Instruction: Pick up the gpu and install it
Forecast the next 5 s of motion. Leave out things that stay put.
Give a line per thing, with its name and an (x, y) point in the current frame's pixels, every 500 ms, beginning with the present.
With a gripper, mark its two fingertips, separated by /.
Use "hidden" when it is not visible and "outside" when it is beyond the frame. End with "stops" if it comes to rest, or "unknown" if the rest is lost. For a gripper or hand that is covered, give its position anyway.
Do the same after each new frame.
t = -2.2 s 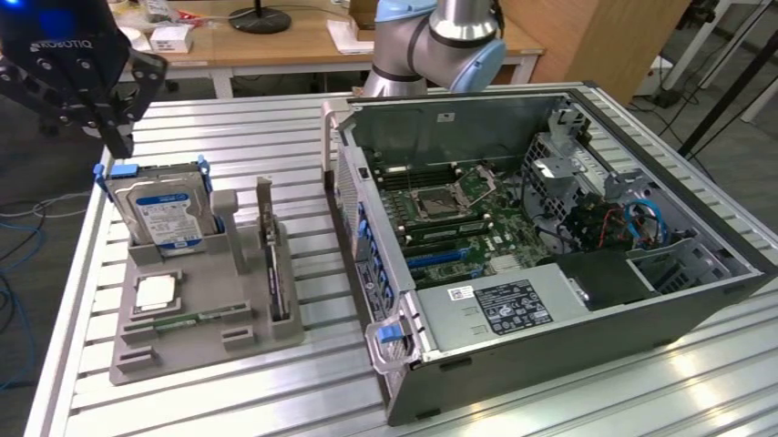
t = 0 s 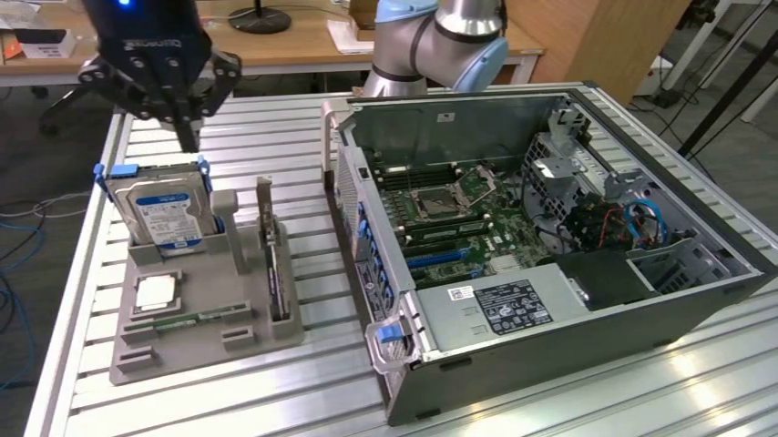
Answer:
gripper: (195, 150)/(195, 150) (213, 150)/(213, 150) (224, 153)/(223, 153) (234, 156)/(233, 156) (244, 159)/(243, 159) (250, 161)/(250, 161) (250, 161)/(250, 161) (250, 160)/(250, 160) (250, 160)/(250, 160) (251, 160)/(249, 160) (262, 160)/(238, 161)

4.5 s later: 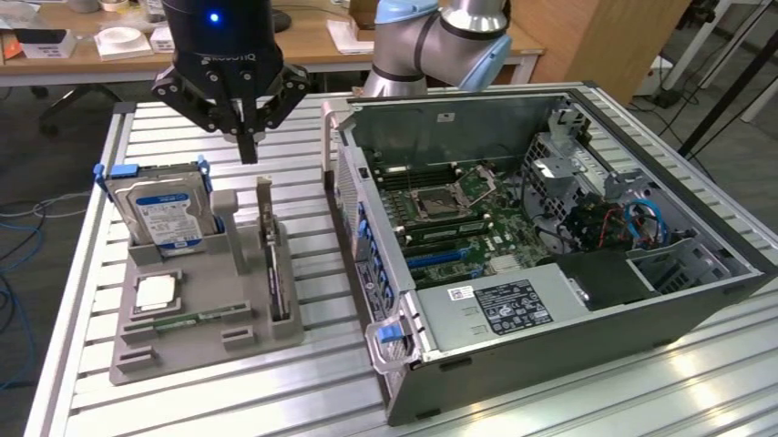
gripper: (251, 160)/(249, 160) (262, 160)/(238, 161) (269, 158)/(230, 161) (270, 160)/(231, 163) (271, 169)/(232, 171) (272, 177)/(234, 180) (273, 185)/(236, 188) (274, 192)/(237, 195) (275, 199)/(239, 202) (276, 206)/(240, 209) (277, 212)/(241, 215)

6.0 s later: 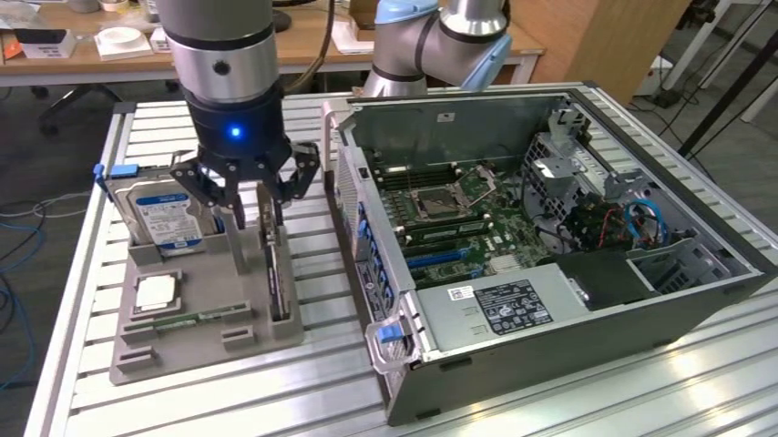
gripper: (278, 223)/(244, 226) (279, 228)/(245, 232) (280, 234)/(246, 237) (281, 239)/(247, 243) (285, 244)/(252, 247) (286, 250)/(254, 254) (287, 257)/(255, 261) (288, 263)/(256, 267) (288, 270)/(257, 274) stops

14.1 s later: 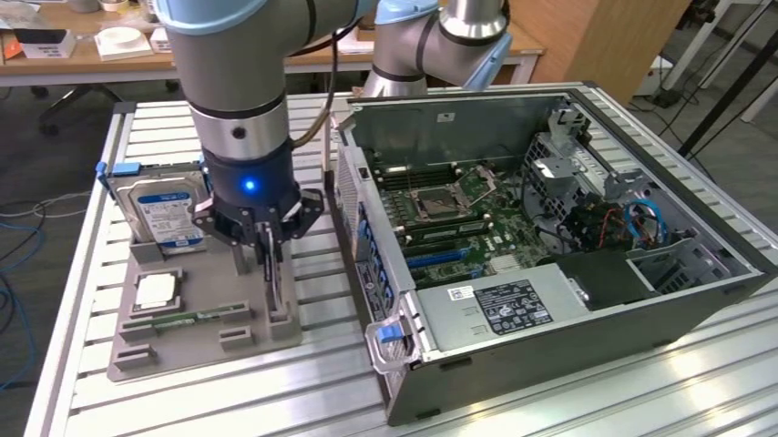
slim graphics card: (270, 251) (269, 248) (268, 245) (267, 242) (267, 240) (266, 239) (265, 237) (265, 235) (265, 233) stops
gripper: (278, 258)/(263, 260) (277, 255)/(262, 256) (276, 251)/(262, 253) (276, 248)/(261, 250) (275, 244)/(260, 245) (275, 241)/(260, 242) (275, 240)/(260, 242) (275, 240)/(260, 242) (274, 238)/(259, 240) (274, 235)/(259, 237) (274, 232)/(258, 233)

